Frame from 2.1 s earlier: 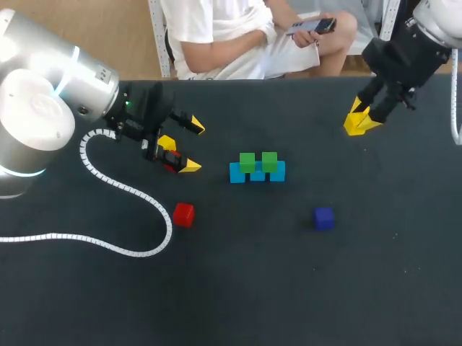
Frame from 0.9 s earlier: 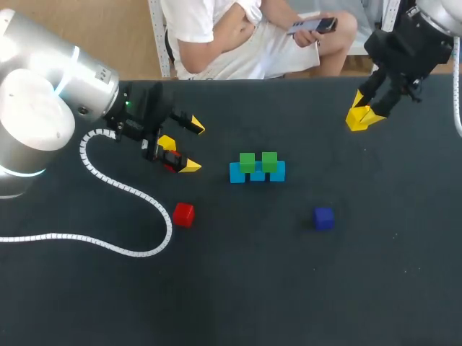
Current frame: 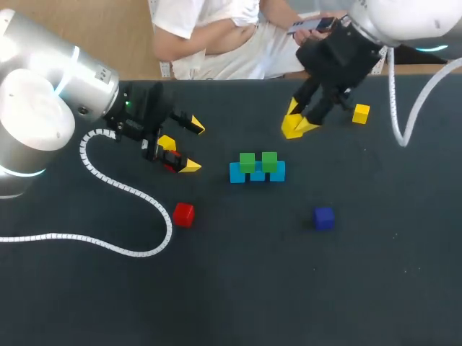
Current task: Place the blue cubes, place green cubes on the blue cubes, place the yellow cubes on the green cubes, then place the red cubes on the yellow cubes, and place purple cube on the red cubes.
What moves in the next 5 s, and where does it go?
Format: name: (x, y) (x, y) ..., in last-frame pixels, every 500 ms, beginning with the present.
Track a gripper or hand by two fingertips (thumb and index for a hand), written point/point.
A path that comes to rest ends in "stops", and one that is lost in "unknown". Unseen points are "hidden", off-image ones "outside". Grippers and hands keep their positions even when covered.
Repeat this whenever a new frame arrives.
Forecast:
yellow cube: (292, 126) (271, 134) (266, 136) (266, 141) (267, 153) (268, 165) (263, 157) (261, 152) stops
human hand on the right: (335, 14)/(313, 31) (332, 14)/(313, 31) outside outside outside (325, 14)/(310, 30) outside outside outside outside outside
robot's right gripper: (298, 129)/(292, 118) (275, 137)/(267, 126) (271, 138)/(263, 128) (271, 138)/(263, 128) (278, 146)/(275, 136) (273, 170)/(271, 159) (265, 159)/(264, 148) (262, 156)/(262, 146) stops

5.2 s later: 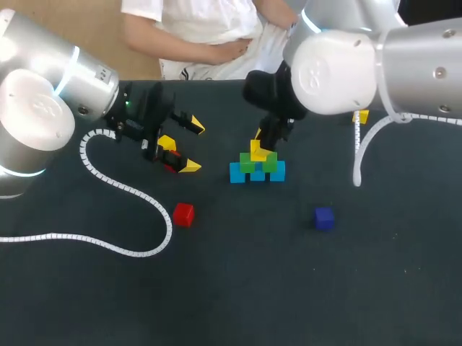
human hand on the left: (252, 40)/(248, 48) (269, 51)/(271, 58) outside outside outside outside outside outside outside (392, 30)/(406, 40) (393, 29)/(406, 40)
robot's right gripper: (260, 154)/(260, 144) (258, 153)/(258, 143) (260, 152)/(259, 142) (260, 154)/(260, 144) (260, 160)/(259, 140) (263, 159)/(259, 130) (294, 150)/(290, 121) (329, 152)/(326, 123) (351, 154)/(349, 125) (351, 154)/(349, 125) (356, 149)/(355, 120)

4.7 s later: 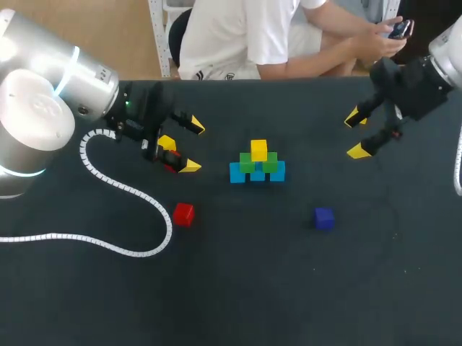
robot's right gripper: (351, 154)/(349, 125) (367, 142)/(367, 112) (377, 128)/(376, 99) (375, 125)/(376, 98) (379, 130)/(382, 104) (370, 129)/(374, 104) (363, 129)/(368, 105) (367, 131)/(370, 108) (364, 130)/(365, 108) (371, 114)/(372, 91) (365, 121)/(362, 95)

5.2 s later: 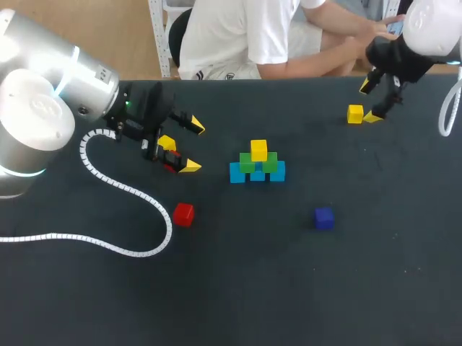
yellow cube: (355, 114) (355, 114) (356, 117) (357, 119) (358, 122) (360, 126) (355, 140) (344, 166) (333, 170) stops
robot's right gripper: (367, 120)/(364, 93) (366, 123)/(359, 96) (363, 127)/(355, 101) (363, 131)/(356, 104) (361, 125)/(358, 115) (362, 127)/(361, 118) (359, 145)/(358, 137) (347, 169)/(345, 159) (334, 174)/(332, 160) (348, 165)/(346, 139) (353, 181)/(347, 153)

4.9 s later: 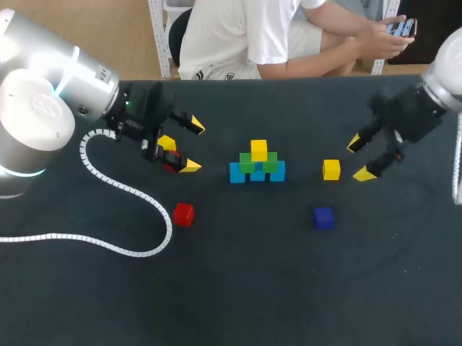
yellow cube: (331, 170) (331, 170) (331, 170) (331, 168) (330, 166) (331, 158) (335, 151) (338, 149) (339, 154) (315, 171) (311, 164)
robot's right gripper: (357, 178)/(351, 151) (350, 186)/(342, 157) (341, 181)/(332, 153) (337, 179)/(328, 152) (334, 175)/(330, 161) (336, 162)/(333, 153) (338, 156)/(336, 146) (343, 154)/(340, 144) (342, 157)/(340, 147) (320, 177)/(317, 167) (314, 170)/(312, 160)

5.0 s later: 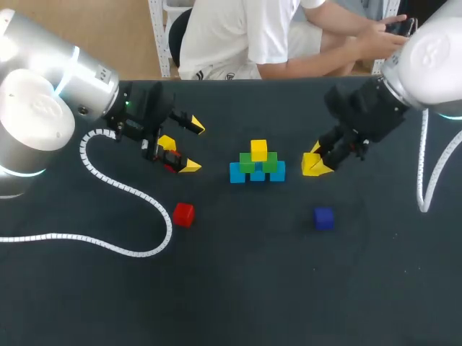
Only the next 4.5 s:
yellow cube: (311, 164) (303, 160) (295, 156) (286, 153) (280, 153) (277, 152) stops
robot's right gripper: (314, 170)/(312, 160) (306, 165)/(304, 154) (298, 162)/(296, 151) (288, 160)/(287, 149) (283, 159)/(282, 148) (280, 157)/(279, 147) stops

